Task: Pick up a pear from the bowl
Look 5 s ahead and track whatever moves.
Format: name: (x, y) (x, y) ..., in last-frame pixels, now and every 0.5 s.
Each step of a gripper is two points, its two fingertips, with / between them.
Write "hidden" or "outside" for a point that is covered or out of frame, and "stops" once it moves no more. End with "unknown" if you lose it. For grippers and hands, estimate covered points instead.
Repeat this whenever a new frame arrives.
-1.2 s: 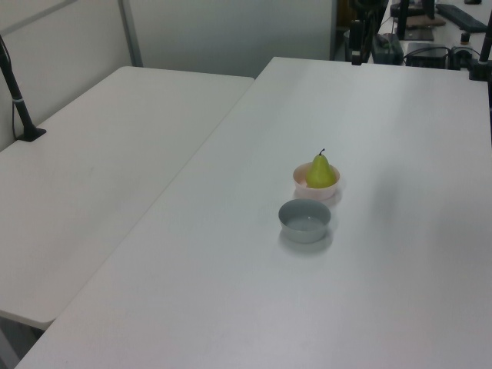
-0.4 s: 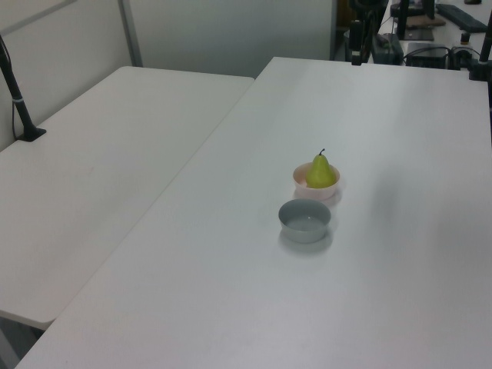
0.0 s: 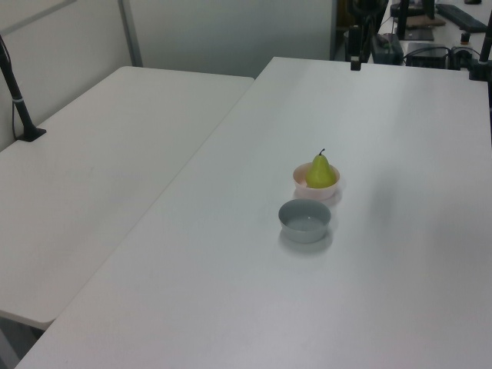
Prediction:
green pear: (321, 173) (321, 173) (321, 173) (321, 173) (321, 173) (321, 173) (320, 173) (319, 174) (318, 171) (320, 153) (332, 123)
gripper: (365, 55)/(356, 70) (349, 79)/(343, 96) (333, 118)/(329, 136) (329, 148)/(327, 168) (325, 156)/(323, 175) (322, 163)/(320, 182) (322, 166)/(321, 184) (321, 167)/(320, 183) (320, 165)/(318, 181) (321, 147)/(320, 164) (334, 116)/(333, 131)

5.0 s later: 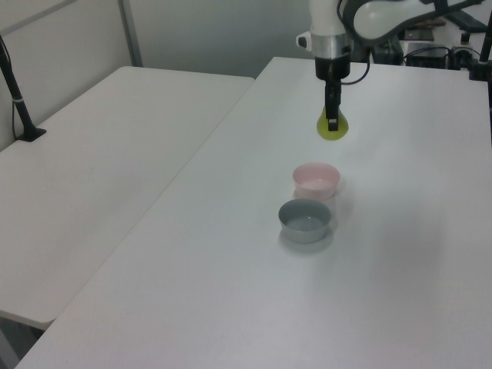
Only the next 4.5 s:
green pear: (332, 122) (336, 102) (348, 86) (342, 104) (343, 119) stops
gripper: (335, 115)/(333, 130) (339, 97)/(336, 111) (352, 77)/(349, 89) (345, 100)/(341, 113) (347, 113)/(343, 125) (347, 112)/(343, 127) (346, 107)/(341, 123) (346, 80)/(340, 96) (346, 76)/(338, 93) (367, 54)/(356, 71)

